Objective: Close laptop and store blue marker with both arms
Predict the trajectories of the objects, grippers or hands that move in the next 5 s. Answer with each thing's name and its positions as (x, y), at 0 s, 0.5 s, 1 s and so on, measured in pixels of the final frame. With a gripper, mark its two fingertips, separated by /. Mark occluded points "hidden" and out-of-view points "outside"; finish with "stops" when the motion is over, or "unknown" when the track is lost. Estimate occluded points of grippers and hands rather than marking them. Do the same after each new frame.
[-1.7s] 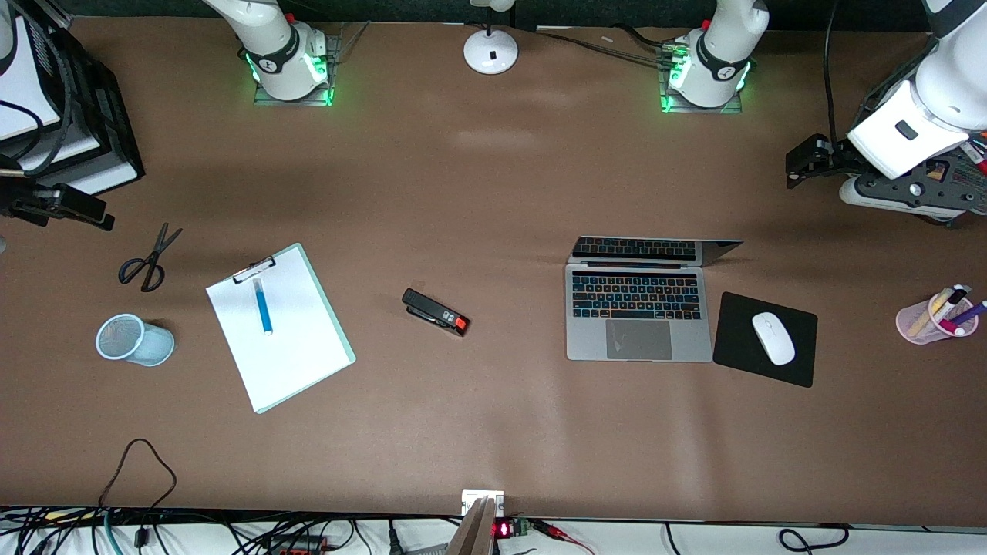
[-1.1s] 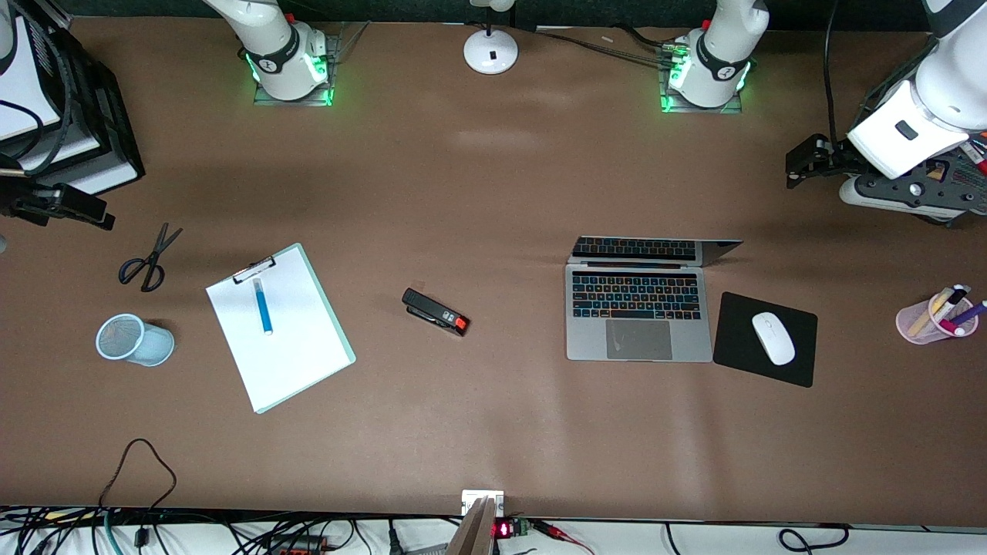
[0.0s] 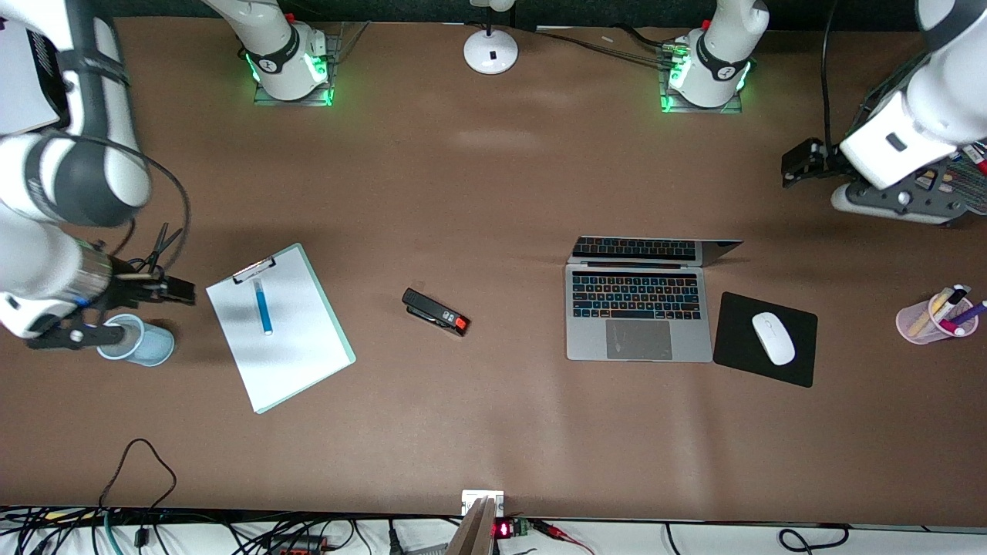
robot's left gripper: (786, 183)/(847, 192) (790, 199)/(831, 205) (780, 184)/(780, 185) (722, 165)/(723, 165) (659, 178)/(659, 178) (655, 207)/(655, 207) (646, 233)/(647, 233) (654, 270)/(655, 270) (654, 294)/(654, 294) (645, 332)/(645, 332) (642, 334)/(642, 334)
robot's right gripper: (139, 304)/(191, 301) (197, 335)/(244, 326) (220, 343)/(263, 331) (231, 339)/(270, 327) (238, 335)/(269, 325) (242, 333)/(270, 324) (250, 331)/(276, 322) stops

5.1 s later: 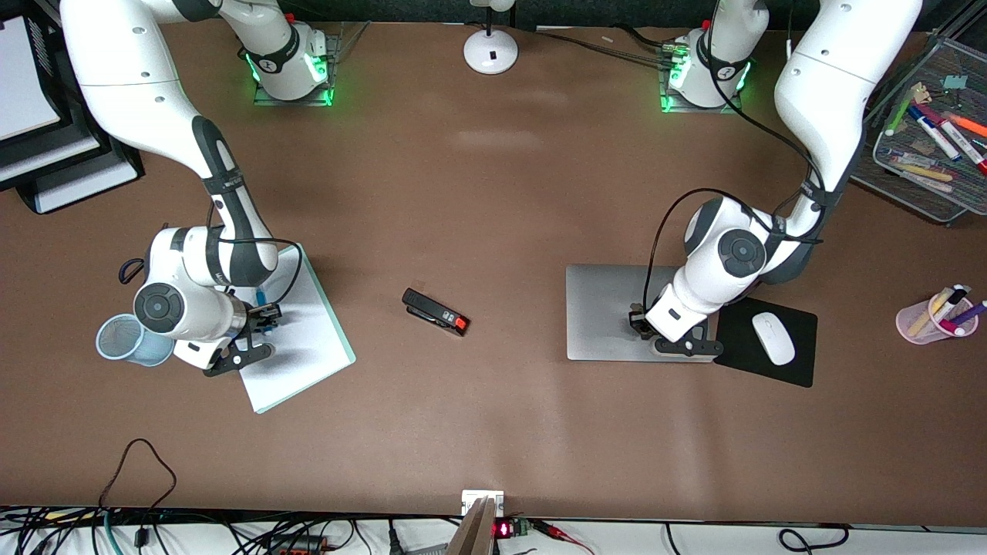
blue marker: (262, 307) (262, 307) (262, 307) hidden hidden (139, 342) (118, 346) (102, 349) (100, 348) (109, 329) (97, 329)
robot's left gripper: (642, 336)/(643, 336) (642, 337)/(642, 337) (641, 337)/(641, 337) (643, 336)/(643, 336) (671, 301)/(671, 301) (691, 237)/(705, 239) (682, 227)/(736, 235) (699, 220)/(758, 232) (774, 199)/(836, 210) (797, 194)/(859, 200) (813, 190)/(874, 196)
robot's right gripper: (257, 329)/(273, 324) (260, 328)/(271, 324) (261, 328)/(269, 325) (245, 344)/(253, 341) (205, 350)/(214, 345) (154, 352)/(163, 346) (131, 355)/(139, 348) (113, 359)/(120, 350) (117, 362)/(124, 353) (127, 335)/(131, 326) (110, 342)/(115, 333)

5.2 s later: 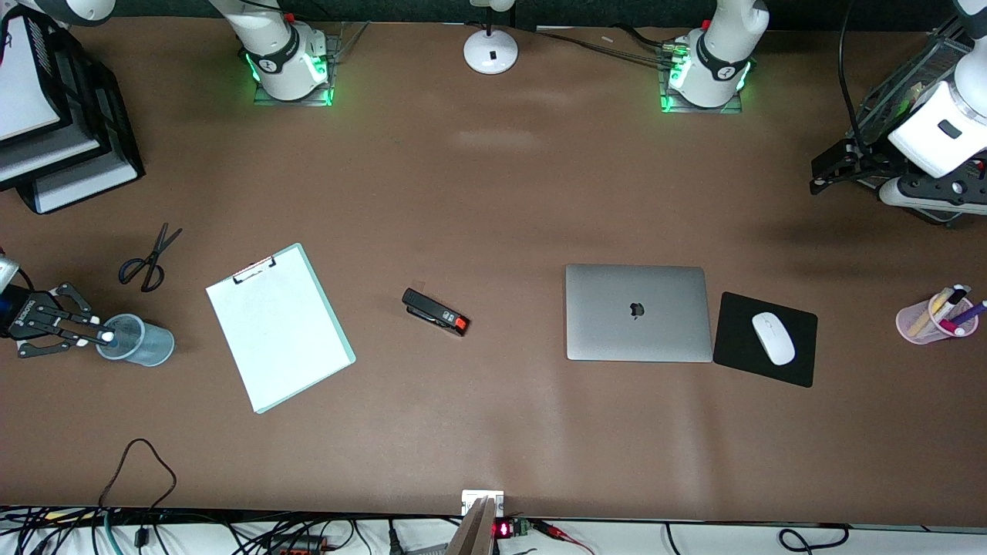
blue marker: (89, 333) (98, 336) (104, 340) (114, 341) (120, 341) (122, 341) (130, 342) stops
robot's right gripper: (111, 343)/(116, 334) (117, 344)/(121, 335) (121, 348)/(126, 340) (129, 347)/(134, 339) (133, 346)/(137, 337) (133, 344)/(137, 335) (108, 352)/(124, 320) (71, 344)/(91, 298) (71, 340)/(97, 290) (123, 334)/(156, 289) (145, 319)/(194, 292)

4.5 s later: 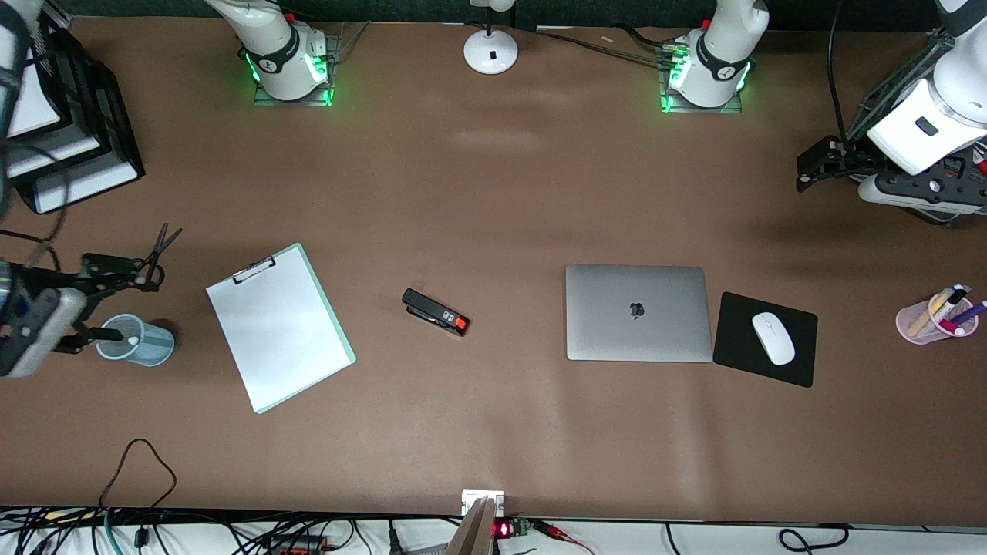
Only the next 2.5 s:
robot's right gripper: (123, 334)/(155, 289) (145, 319)/(194, 291) (99, 273)/(158, 272) (45, 246)/(106, 250) (57, 236)/(116, 240) (55, 222)/(115, 225)

